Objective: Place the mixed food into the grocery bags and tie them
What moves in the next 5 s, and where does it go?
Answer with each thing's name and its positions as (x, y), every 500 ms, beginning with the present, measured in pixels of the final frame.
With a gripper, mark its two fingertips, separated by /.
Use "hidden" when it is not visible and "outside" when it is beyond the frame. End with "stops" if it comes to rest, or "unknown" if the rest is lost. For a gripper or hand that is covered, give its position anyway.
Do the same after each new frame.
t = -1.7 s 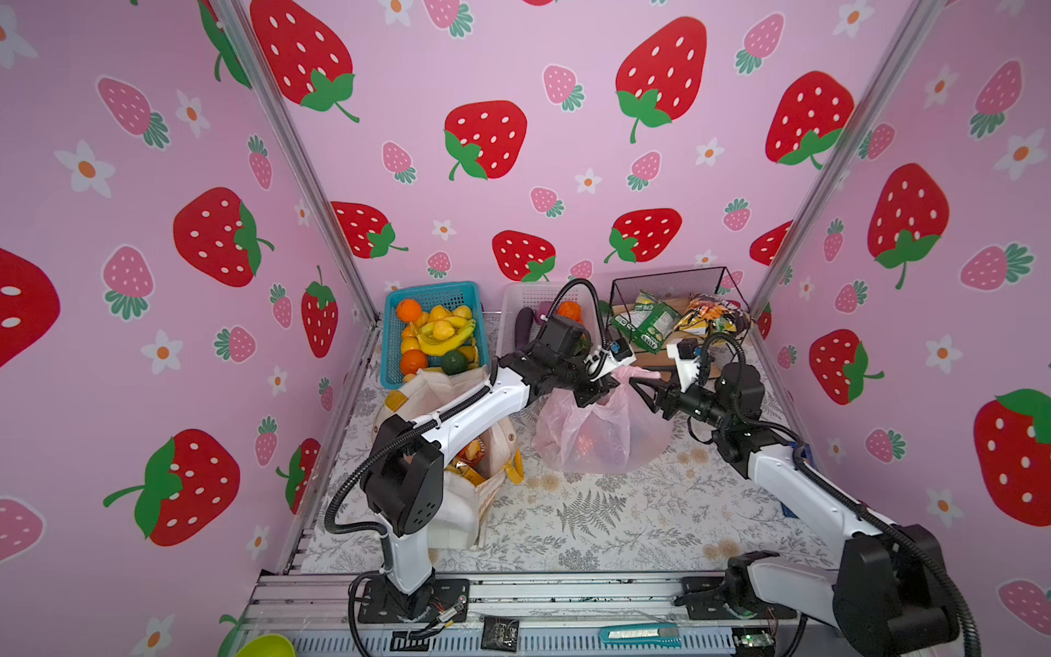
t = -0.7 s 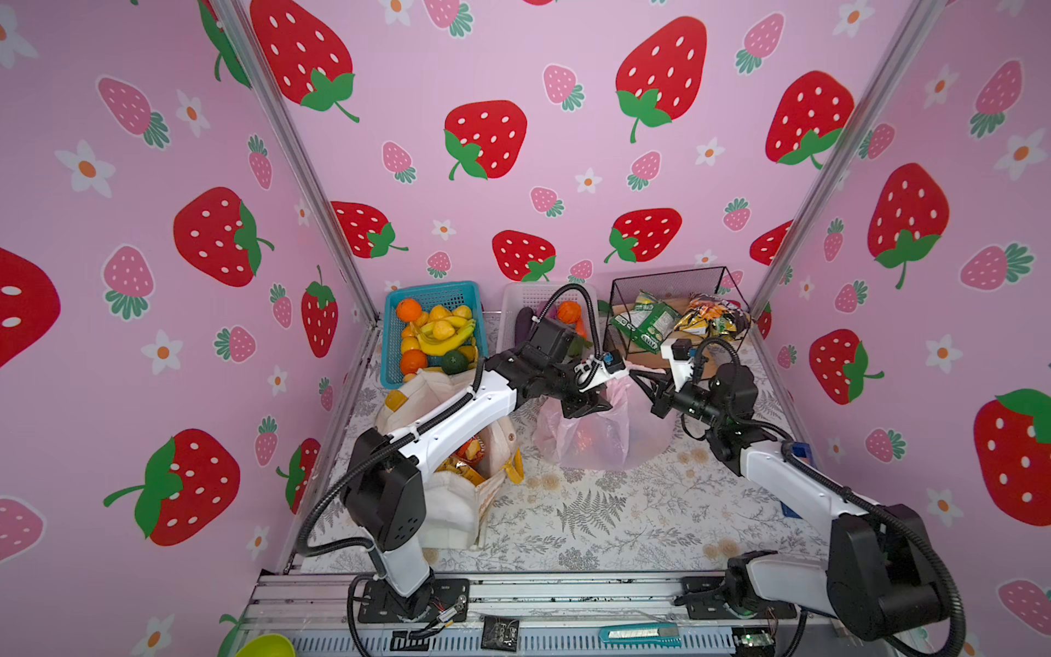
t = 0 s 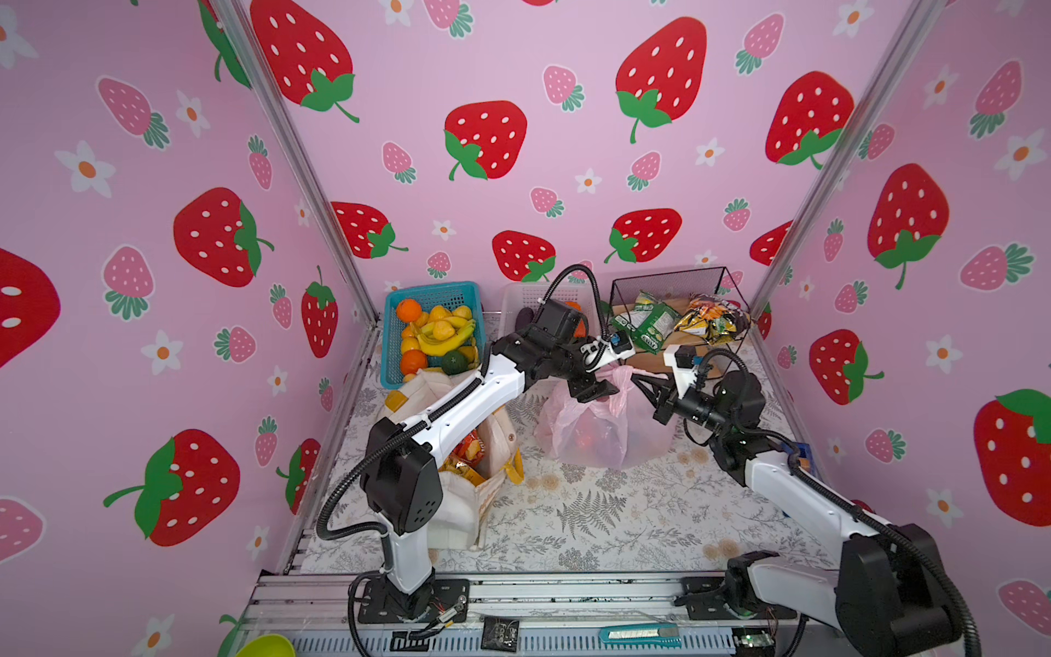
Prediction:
robot's left gripper: (610, 362)/(618, 391) (614, 365)/(620, 392) (609, 365)/(616, 391) (613, 361)/(619, 393) (615, 371)/(622, 398) (614, 370)/(618, 385) (615, 378)/(616, 379) (616, 381)/(616, 381) (615, 384)/(615, 384) (613, 384)/(613, 385) (608, 377)/(611, 391)

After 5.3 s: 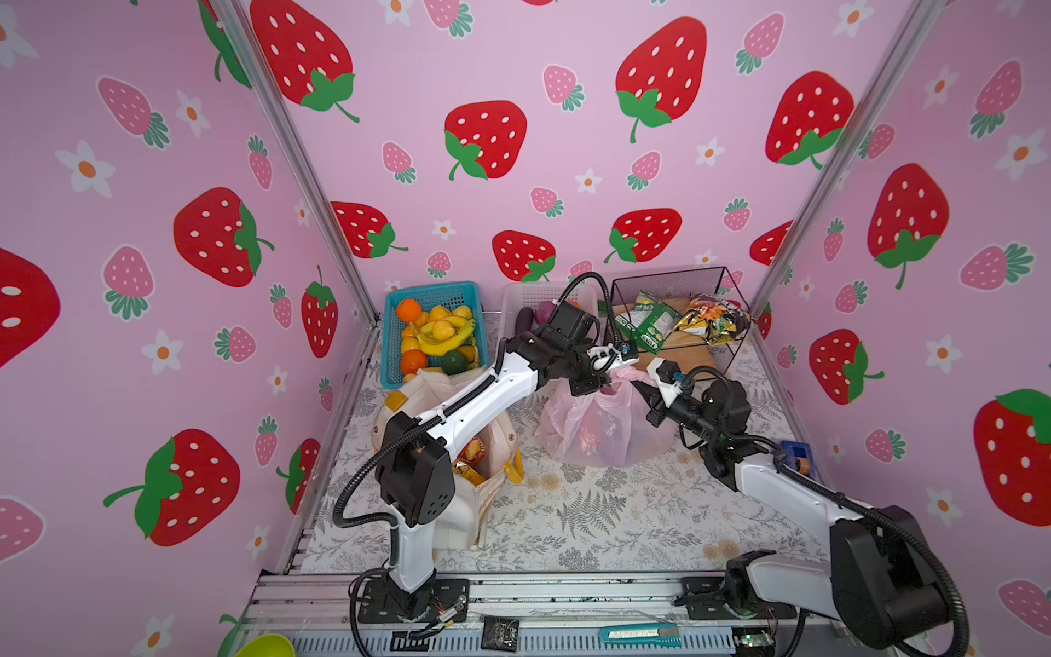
pink plastic bag: (608, 419) (608, 416) (609, 417) (610, 415) (609, 417) (604, 424) (624, 443) stops
robot's left gripper: (607, 369)/(610, 383) (615, 367)/(615, 368) (616, 373)/(616, 373) (616, 372)/(616, 373) (608, 375)/(608, 376) (625, 396)/(625, 397) (656, 405)/(659, 409) (639, 402)/(656, 430) (617, 424)/(622, 432) (638, 428)/(650, 445) (603, 388)/(614, 409)

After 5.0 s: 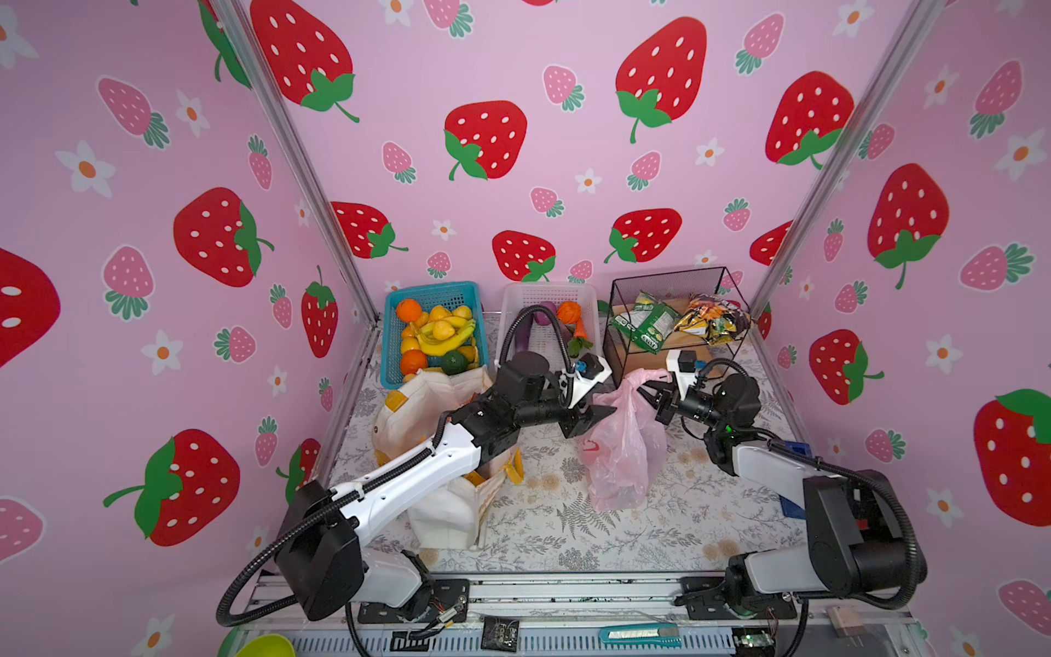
robot's left gripper: (603, 388)/(614, 409) (607, 396)/(612, 404) (621, 395)/(629, 406) (616, 388)/(623, 398) (617, 389)/(623, 397) (616, 389)/(616, 390) (612, 389)/(613, 390) (613, 395)/(613, 395) (622, 393)/(622, 393) stops
robot's right gripper: (631, 381)/(631, 381) (627, 377)/(627, 377) (624, 378)/(624, 378) (623, 379)/(623, 379) (621, 380)/(621, 380) (621, 380)/(621, 380) (640, 385)/(650, 372) (654, 383)/(663, 375) (650, 378)/(658, 371) (647, 380)/(668, 360) (643, 375)/(660, 345)

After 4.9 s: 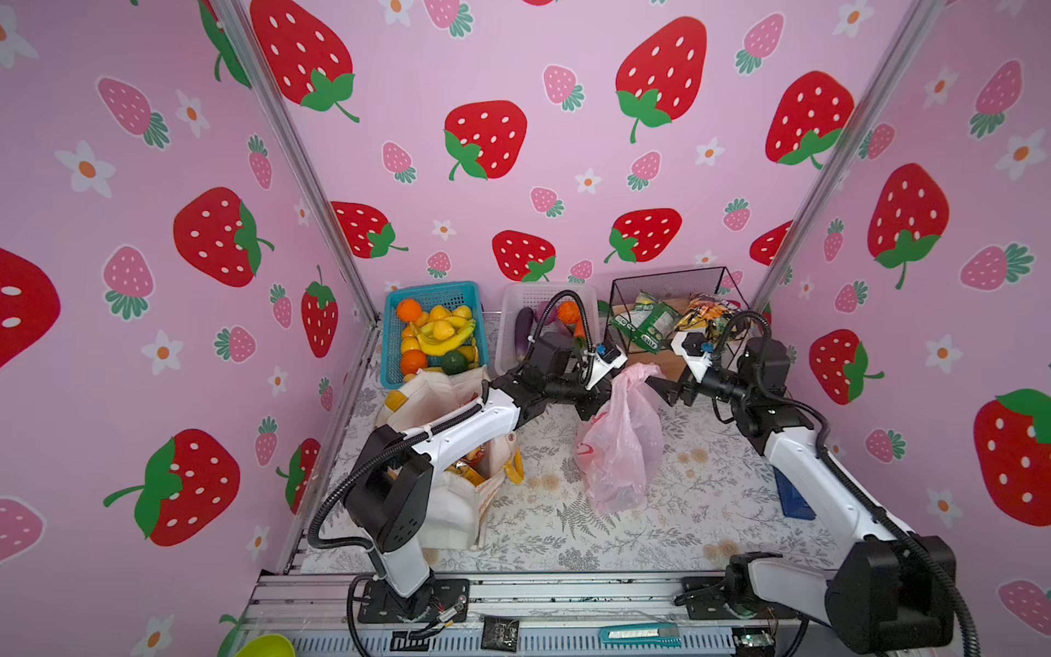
robot's left gripper: (623, 395)/(623, 395) (623, 396)/(624, 396) (617, 383)/(617, 384) (617, 370)/(618, 370) (626, 387)/(626, 387) stops
robot's right gripper: (643, 375)/(662, 344) (643, 368)/(648, 358) (658, 376)/(658, 376) (638, 412)/(638, 412) (625, 413)/(625, 411) (640, 410)/(644, 405) (658, 411)/(669, 404) (628, 434)/(635, 428) (633, 418)/(642, 414) (640, 404)/(648, 402) (646, 396)/(648, 395)

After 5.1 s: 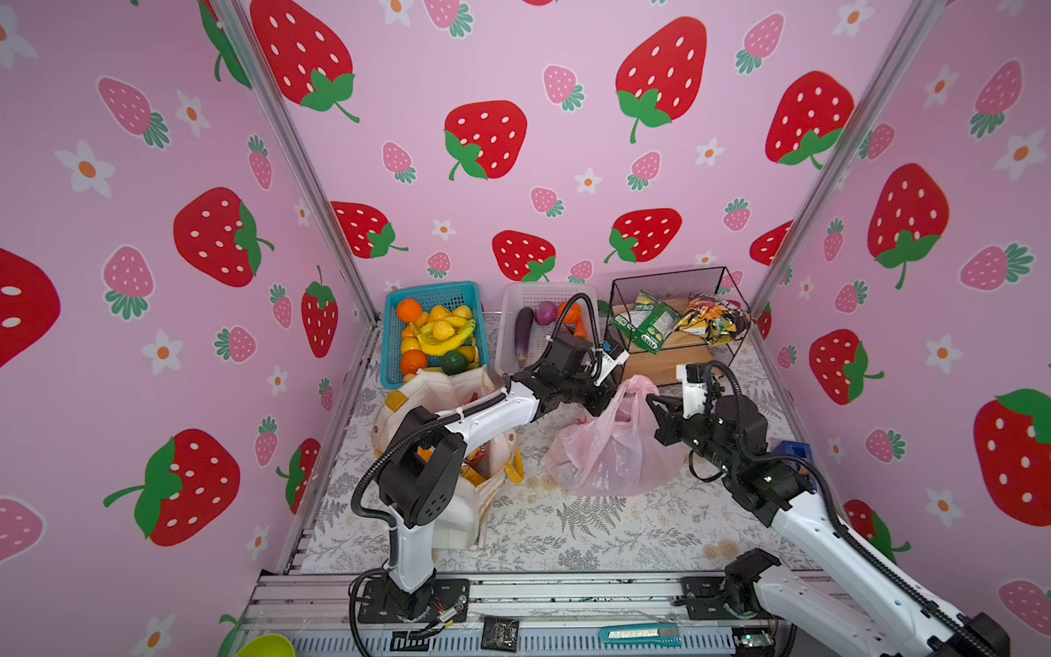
pink plastic bag: (614, 443) (619, 430) (622, 429) (624, 427) (624, 429) (619, 430) (614, 434) (620, 429) (629, 419) (651, 395) (671, 366)
white tote bag with yellow handles: (447, 453) (447, 453) (447, 453) (447, 453) (447, 453) (447, 453) (447, 453) (447, 453) (447, 453) (473, 451) (558, 443)
robot's left gripper: (625, 395)/(625, 395) (597, 369)/(597, 370) (559, 388)/(559, 388) (552, 389)/(552, 389) (551, 370)/(571, 378) (544, 348)/(570, 356) (521, 362)/(548, 367) (470, 402)/(503, 403) (499, 428)/(526, 436) (548, 434)/(551, 435) (618, 411)/(634, 416)
robot's right gripper: (648, 395)/(648, 395) (683, 399)/(683, 399) (698, 434)/(698, 434) (699, 438)/(699, 438) (695, 407)/(720, 412) (611, 398)/(646, 382) (606, 410)/(640, 393) (622, 414)/(625, 413) (640, 396)/(641, 396) (671, 378)/(671, 378) (700, 351)/(700, 351)

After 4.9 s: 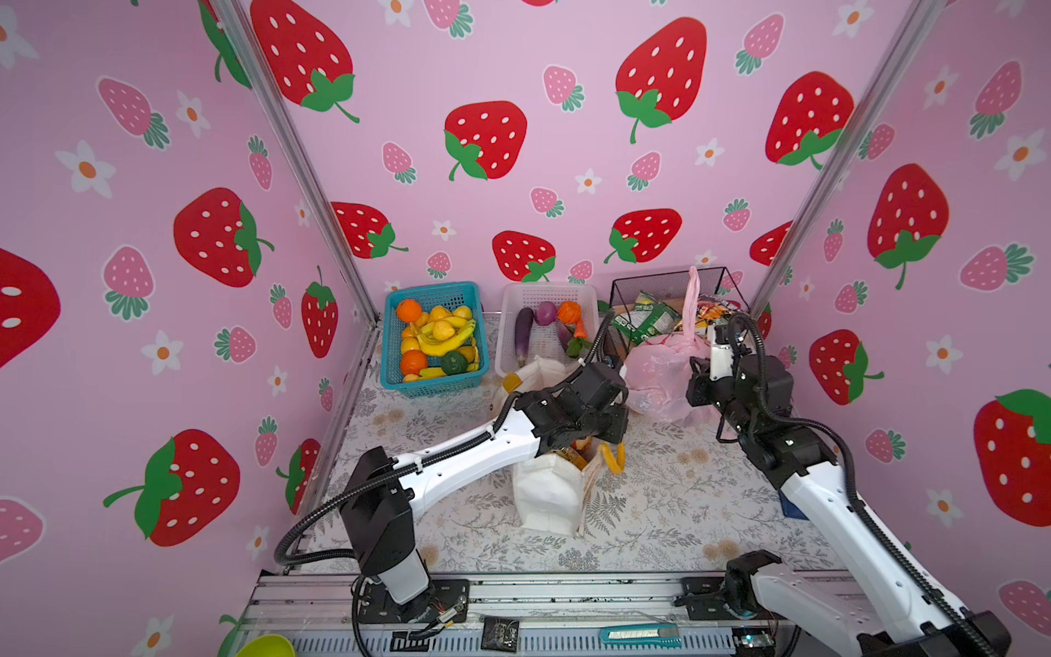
pink plastic bag: (672, 373) (667, 340) (555, 411) (558, 413) (561, 416) (561, 423) (564, 427) (566, 428) stops
robot's left gripper: (616, 415)/(624, 417) (535, 387)/(564, 393) (494, 418)/(506, 415) (510, 419)/(511, 419) (514, 419)/(514, 418) (514, 418)/(515, 418) (522, 420)/(522, 419) (519, 419)/(519, 419) stops
robot's right gripper: (693, 357)/(694, 357) (692, 324)/(693, 324) (573, 370)/(573, 370) (582, 372)/(583, 371) (572, 402)/(586, 381) (541, 420)/(553, 386) (552, 434)/(564, 413) (547, 452)/(556, 425) (559, 417)/(574, 382) (551, 426)/(559, 414) (537, 428)/(549, 412)

